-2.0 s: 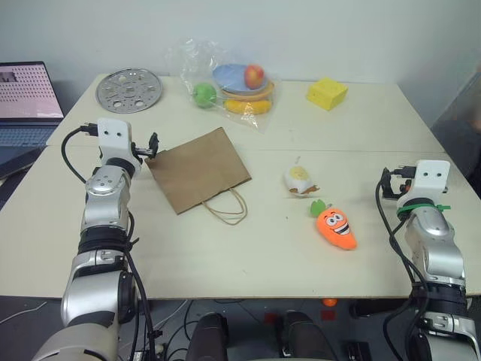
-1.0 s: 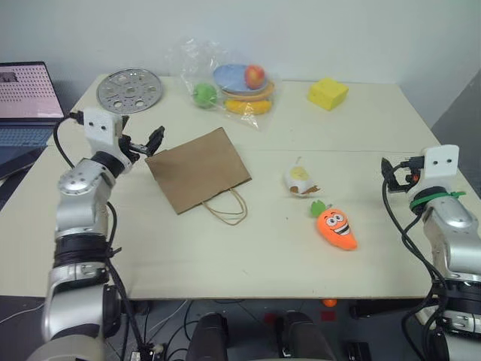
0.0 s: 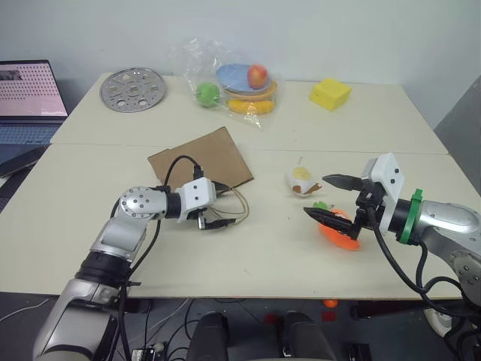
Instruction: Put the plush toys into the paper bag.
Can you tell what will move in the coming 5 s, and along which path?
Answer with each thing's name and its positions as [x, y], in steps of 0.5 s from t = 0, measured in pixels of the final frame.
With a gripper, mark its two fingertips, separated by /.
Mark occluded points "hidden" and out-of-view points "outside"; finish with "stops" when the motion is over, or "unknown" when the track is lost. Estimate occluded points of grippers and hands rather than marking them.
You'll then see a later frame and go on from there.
orange carrot plush toy: [334, 226] [334, 226] [334, 226] [334, 226] [334, 226] [334, 226] [334, 226] [334, 226] [334, 226] [325, 213] [293, 181]
left gripper: [230, 188]/[236, 220] [232, 197]/[234, 207] [233, 176]/[234, 179] [232, 141]/[233, 144] [234, 125]/[236, 128] [231, 122]/[232, 125] [228, 119]/[229, 122] [230, 125]/[231, 128] [233, 127]/[235, 131] stops
right gripper: [304, 209]/[322, 178] [305, 208]/[325, 178] [286, 191]/[303, 168] [241, 171]/[248, 162] [222, 179]/[227, 173] [224, 177]/[228, 172] [226, 175]/[229, 172] [283, 181]/[299, 165] [319, 229]/[344, 212] [325, 228]/[343, 219] [300, 196]/[310, 190]

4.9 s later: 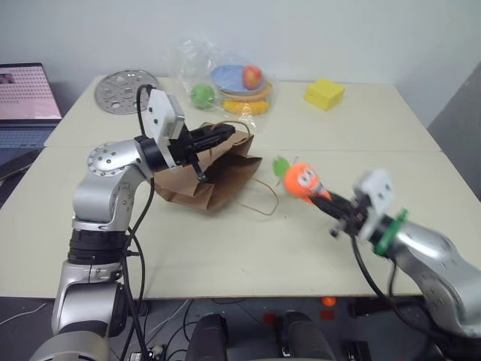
orange carrot plush toy: [302, 182] [233, 177] hidden hidden [210, 174] stops
white and yellow egg plush toy: [300, 180] [300, 180] [300, 180] hidden [300, 180] [294, 180] [272, 177] [253, 172] [234, 168] stops
left gripper: [234, 127]/[235, 130] [240, 128]/[241, 131] [246, 132]/[247, 135] [244, 133]/[246, 136] [243, 134]/[245, 137] [242, 133]/[244, 137] [242, 133]/[243, 136] [245, 134]/[246, 137] [247, 134]/[249, 138] [248, 136]/[249, 140] [249, 138]/[251, 142]
right gripper: [309, 197]/[319, 191] [242, 190]/[252, 183] [201, 172]/[210, 165] [232, 173]/[251, 157] [274, 177]/[301, 161] [283, 188]/[304, 175] [276, 185]/[283, 178] [255, 181]/[265, 168] [234, 177]/[247, 158] [244, 197]/[262, 175] [253, 224]/[264, 208]

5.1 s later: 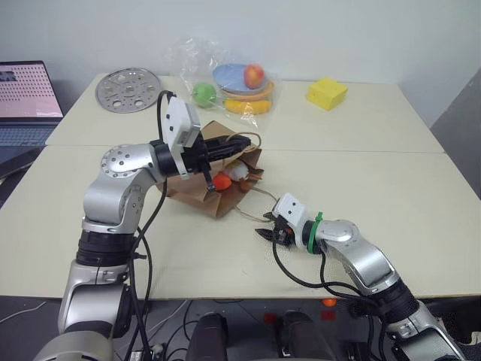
brown paper bag: [211, 169] [217, 166] [234, 162] [241, 164] [246, 162] [244, 159] [243, 158] [243, 159] [245, 159] [247, 159] [284, 162]
orange carrot plush toy: [212, 177] [218, 171] [238, 156] hidden hidden hidden hidden hidden hidden hidden hidden
white and yellow egg plush toy: [236, 170] [240, 164] [250, 144] hidden hidden hidden hidden hidden hidden hidden hidden
left gripper: [250, 138]/[251, 142] [251, 123]/[253, 126] [255, 78]/[258, 81] [235, 115]/[241, 122] [183, 133]/[204, 155] [196, 144]/[217, 164] [204, 147]/[225, 167] [203, 147]/[224, 168] [214, 159]/[232, 177] [225, 167]/[227, 170] [254, 168]/[256, 171]
right gripper: [255, 229]/[263, 215] [268, 192]/[271, 189] [278, 126]/[282, 123] [252, 147]/[259, 139] [257, 151]/[276, 125] [262, 176]/[279, 145] [264, 184]/[282, 153] [267, 185]/[286, 155] [267, 190]/[286, 159] [267, 190]/[286, 161] [302, 194]/[316, 155]

